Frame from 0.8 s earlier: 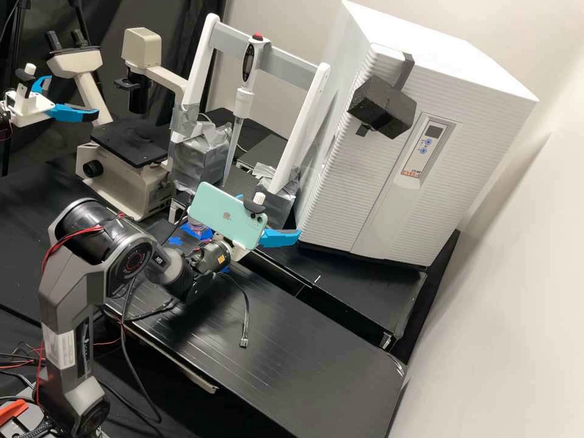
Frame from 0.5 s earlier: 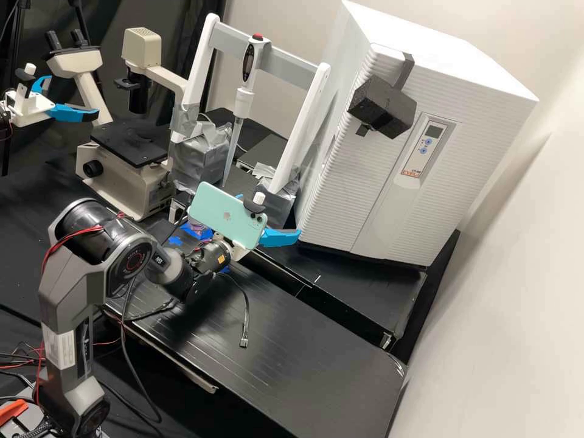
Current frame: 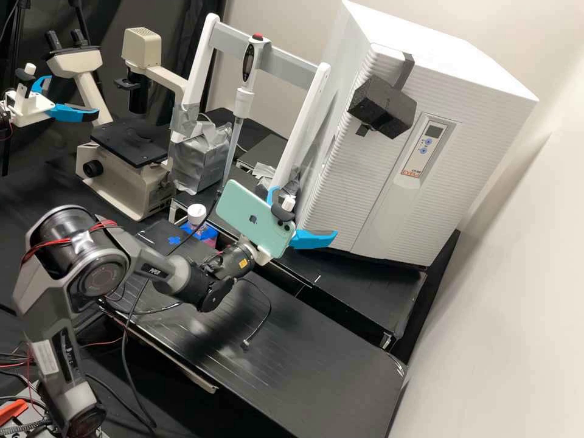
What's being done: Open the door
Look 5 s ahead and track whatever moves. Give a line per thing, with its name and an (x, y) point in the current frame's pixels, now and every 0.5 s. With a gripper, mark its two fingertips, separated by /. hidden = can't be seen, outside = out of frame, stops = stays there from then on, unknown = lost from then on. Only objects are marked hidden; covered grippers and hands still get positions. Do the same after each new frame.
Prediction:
white incubator door: (408, 163) (408, 163) (408, 163) (408, 163) (408, 163) (408, 163) (408, 163) (408, 163) (409, 164) (416, 171) (426, 180)
right gripper: (337, 232)/(283, 188) (363, 205)/(306, 161) (380, 195)/(321, 149) (383, 189)/(327, 143) (377, 180)/(330, 142) (369, 171)/(332, 142) (363, 163)/(336, 143) (359, 160)/(339, 145) (356, 161)/(339, 148) (362, 177)/(346, 164) (371, 207)/(358, 194)

